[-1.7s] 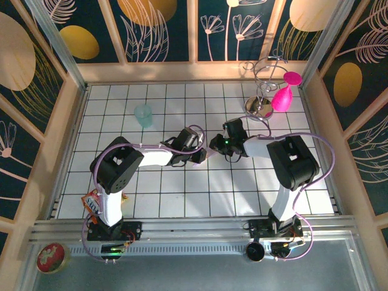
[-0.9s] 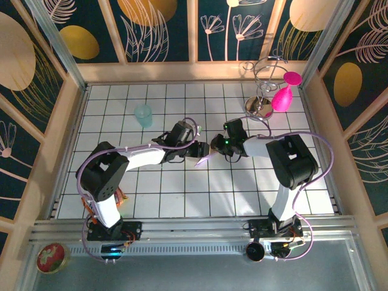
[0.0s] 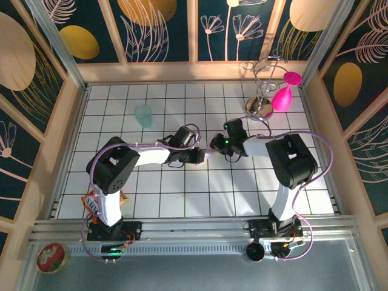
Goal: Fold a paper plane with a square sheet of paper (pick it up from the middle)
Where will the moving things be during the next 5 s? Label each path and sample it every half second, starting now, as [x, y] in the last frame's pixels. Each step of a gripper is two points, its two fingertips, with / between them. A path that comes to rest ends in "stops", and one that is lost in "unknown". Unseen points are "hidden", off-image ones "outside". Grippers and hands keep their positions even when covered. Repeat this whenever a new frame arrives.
robot's left gripper: [199, 158]/[203, 158] [200, 148]/[204, 149] [209, 151]/[209, 151] [209, 154]/[209, 154] [206, 157]/[206, 157] [202, 160]/[202, 160] [199, 163]/[199, 163] [193, 165]/[193, 165] [195, 156]/[195, 156] [204, 159]/[204, 159] [201, 161]/[201, 161]

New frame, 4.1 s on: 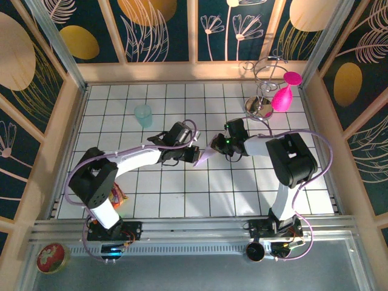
robot's left gripper: [197, 156]/[197, 156] [203, 159]/[203, 159] [201, 161]/[201, 161] [201, 161]/[201, 161] [201, 161]/[201, 161] [200, 162]/[200, 162] [202, 161]/[202, 161] [192, 144]/[199, 144] [167, 153]/[183, 149] [165, 152]/[182, 148] [164, 151]/[181, 148]
robot's right gripper: [212, 146]/[213, 147] [212, 146]/[213, 147] [212, 146]/[213, 146] [205, 145]/[206, 145] [204, 151]/[205, 151] [222, 142]/[222, 142] [237, 133]/[238, 134] [227, 128]/[235, 132] [212, 141]/[223, 147] [214, 146]/[223, 152] [218, 149]/[221, 151]

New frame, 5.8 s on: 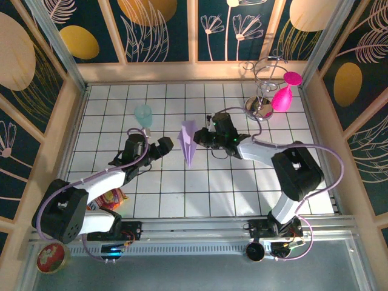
purple paper plane: [188, 141] [185, 154] [190, 156] [190, 156] [191, 153] [192, 149] [192, 151] stops
robot's left gripper: [157, 150]/[171, 142] [168, 154]/[174, 150] [175, 155]/[180, 152] [182, 156]/[184, 154] [180, 149]/[180, 149] [179, 152]/[179, 152] stops
robot's right gripper: [194, 137]/[194, 137] [191, 151]/[191, 151] [193, 153]/[194, 153] [194, 153]/[194, 153] [200, 147]/[200, 147] [201, 149]/[202, 150] [205, 150]/[206, 150] [200, 143]/[207, 145] [188, 153]/[197, 155] [184, 157]/[195, 158] [183, 157]/[195, 159]

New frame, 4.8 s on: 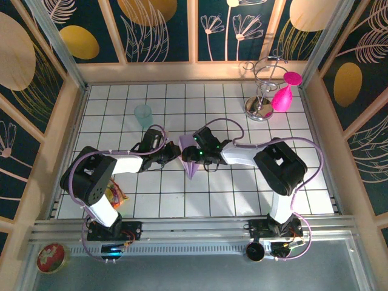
purple paper plane: [192, 153] [192, 153] [192, 153] [194, 153] [201, 149] [208, 138] [212, 121] [212, 122] [211, 119] [214, 119] [216, 118]
robot's left gripper: [181, 152]/[181, 152] [181, 152]/[181, 152] [181, 152]/[181, 152] [181, 152]/[181, 152] [177, 152]/[181, 149] [160, 146]/[172, 140] [157, 147]/[171, 140] [157, 149]/[172, 141] [157, 149]/[172, 142] [157, 149]/[172, 142] [136, 131]/[155, 122]
robot's right gripper: [184, 157]/[195, 158] [182, 158]/[195, 159] [184, 159]/[194, 159] [190, 158]/[196, 158] [194, 157]/[195, 157] [212, 138]/[212, 138] [211, 126]/[212, 126] [211, 127]/[217, 127] [210, 124]/[219, 124] [210, 121]/[221, 122] [231, 97]/[248, 101]

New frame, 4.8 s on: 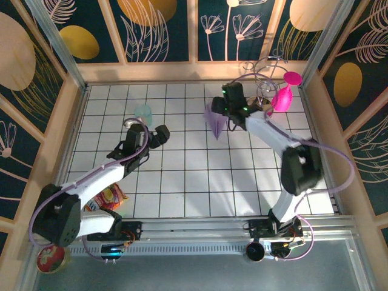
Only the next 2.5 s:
robot's left gripper: [147, 138]/[164, 130] [113, 130]/[134, 120] [96, 139]/[118, 130] [104, 134]/[125, 130] stops
robot's right gripper: [216, 104]/[230, 106] [268, 114]/[289, 124] [284, 137]/[301, 149] [273, 133]/[292, 141] [264, 132]/[285, 137] [263, 130]/[284, 134]

